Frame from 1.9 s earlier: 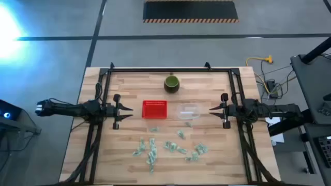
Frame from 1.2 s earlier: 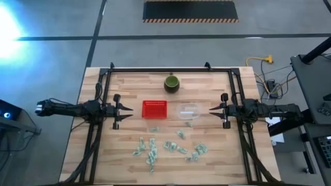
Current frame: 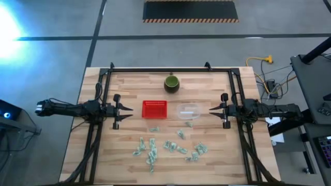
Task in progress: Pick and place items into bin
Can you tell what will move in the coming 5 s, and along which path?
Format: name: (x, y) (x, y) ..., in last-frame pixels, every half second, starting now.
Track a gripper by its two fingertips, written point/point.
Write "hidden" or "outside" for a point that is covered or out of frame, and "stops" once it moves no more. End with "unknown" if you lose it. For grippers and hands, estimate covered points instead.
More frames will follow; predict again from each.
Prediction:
robot's left gripper: (134, 112)/(134, 115) (134, 112)/(134, 115) (134, 112)/(134, 115) (134, 111)/(134, 115) (133, 109)/(133, 113) (133, 109)/(133, 113) (133, 107)/(133, 111) (136, 113)/(135, 117) (142, 124)/(141, 128) (151, 129)/(150, 132) (154, 128)/(154, 132)

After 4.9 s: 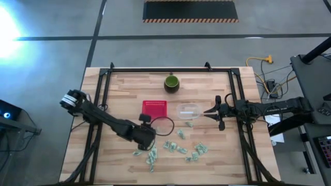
small green wrapped candy: (154, 130) hidden hidden hidden hidden hidden (156, 116) hidden hidden hidden hidden
robot's left gripper: (153, 129)/(153, 132) (154, 127)/(154, 131) (154, 127)/(155, 132) (154, 127)/(154, 133) (154, 128)/(154, 131) (156, 129)/(156, 129) (155, 115)/(155, 115) (151, 107)/(151, 107) (150, 105)/(150, 107) (150, 105)/(150, 110) (147, 107)/(148, 111)
robot's right gripper: (204, 115)/(203, 113) (204, 115)/(203, 113) (204, 115)/(203, 113) (204, 115)/(203, 113) (204, 115)/(203, 113) (204, 115)/(203, 113) (204, 115)/(203, 113) (204, 121)/(204, 119) (197, 129)/(197, 127) (189, 130)/(189, 128) (190, 130)/(190, 128)

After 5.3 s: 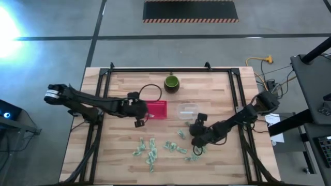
small green wrapped candy: (189, 124) (189, 124) (189, 127) (188, 134) (189, 136) (188, 136) (188, 136) (188, 133) (189, 118) (189, 110) (189, 110)
robot's left gripper: (145, 106)/(146, 110) (145, 106)/(146, 111) (145, 106)/(146, 111) (145, 106)/(146, 111) (145, 106)/(146, 111) (145, 106)/(146, 111) (145, 106)/(146, 111) (145, 106)/(146, 111) (145, 106)/(146, 111) (145, 106)/(146, 111) (145, 114)/(145, 119)
robot's right gripper: (190, 127)/(190, 125) (190, 126)/(190, 124) (190, 129)/(191, 127) (191, 138)/(191, 136) (190, 137)/(191, 131) (189, 137)/(190, 132) (190, 135)/(190, 134) (188, 135)/(188, 135) (190, 113)/(190, 113) (192, 111)/(192, 109) (191, 115)/(193, 111)

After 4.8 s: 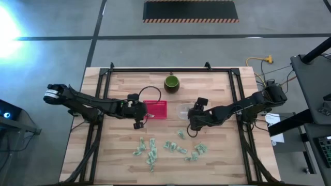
robot's left gripper: (145, 109)/(146, 113) (144, 126)/(143, 131) (141, 138)/(141, 143) (143, 136)/(142, 141) (144, 137)/(144, 142) (144, 144)/(143, 149) (140, 139)/(140, 143) (141, 139)/(140, 144) (141, 140)/(140, 145) (141, 142)/(141, 142) (146, 137)/(146, 138)
robot's right gripper: (191, 113)/(192, 109) (195, 125)/(195, 121) (194, 135)/(194, 132) stops

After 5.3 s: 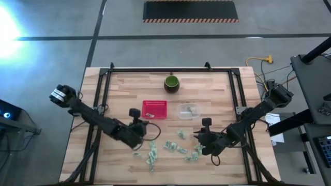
robot's left gripper: (149, 120)/(149, 121) (151, 109)/(151, 110) (150, 110)/(150, 114) (146, 126)/(146, 130) (144, 132)/(144, 136) (142, 135)/(142, 139) (143, 134)/(142, 137) (143, 133)/(144, 137) (144, 131)/(144, 137) (144, 132)/(144, 138) (144, 135)/(144, 137)

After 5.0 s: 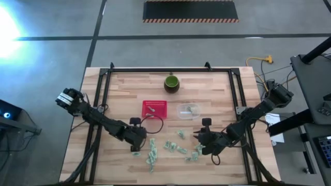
robot's left gripper: (144, 135)/(144, 137) (145, 136)/(145, 136) (152, 125)/(152, 125) (152, 108)/(152, 108) (152, 108)/(152, 108) (152, 106)/(153, 110) (149, 112)/(149, 117) (143, 124)/(142, 129) (142, 127)/(141, 132) stops
robot's right gripper: (193, 135)/(194, 133) (193, 135)/(193, 133) (194, 135)/(194, 133) (194, 135)/(194, 133) (194, 135)/(194, 132) (192, 136)/(192, 134) (186, 139)/(186, 136) (182, 139)/(183, 133) (182, 139)/(183, 133) (182, 137)/(182, 133) (182, 135)/(182, 134)

